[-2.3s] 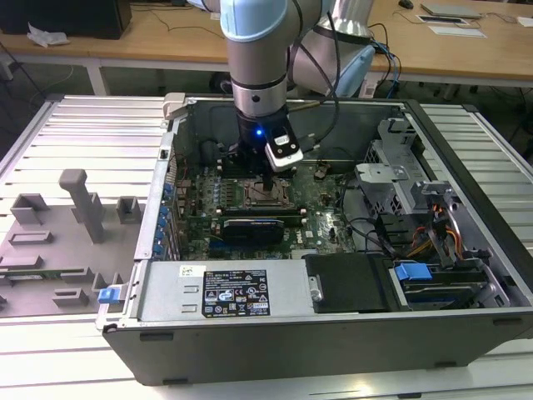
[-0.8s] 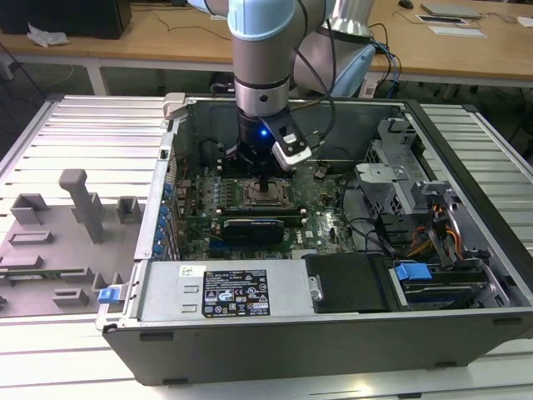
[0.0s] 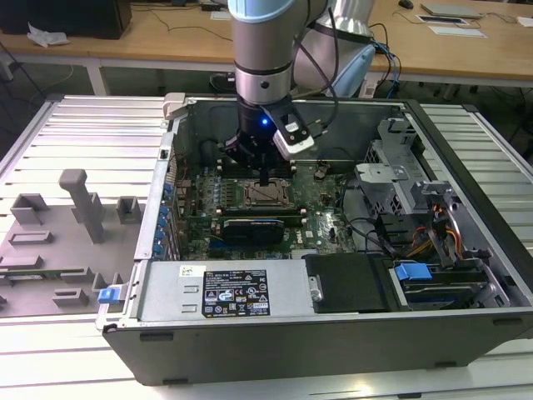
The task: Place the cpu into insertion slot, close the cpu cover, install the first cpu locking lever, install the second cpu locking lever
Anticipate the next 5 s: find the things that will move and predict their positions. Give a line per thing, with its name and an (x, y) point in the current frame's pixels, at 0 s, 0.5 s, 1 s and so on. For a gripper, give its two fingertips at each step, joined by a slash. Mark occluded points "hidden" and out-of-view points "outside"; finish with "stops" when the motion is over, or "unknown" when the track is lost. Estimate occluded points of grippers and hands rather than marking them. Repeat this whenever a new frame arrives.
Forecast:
gripper: (264, 184)/(264, 184) (266, 182)/(266, 182) (267, 182)/(267, 182) (267, 182)/(267, 182) (267, 182)/(266, 182) (267, 185)/(267, 185) (268, 193)/(268, 193) (267, 197)/(266, 197) (257, 204)/(256, 204) (250, 202)/(250, 202) (247, 202)/(247, 202)

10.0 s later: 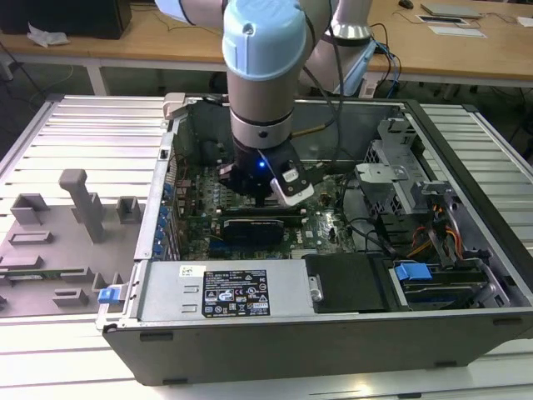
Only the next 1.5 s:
gripper: (262, 204)/(262, 204) (266, 197)/(266, 197) (267, 190)/(267, 190) (267, 186)/(267, 186)

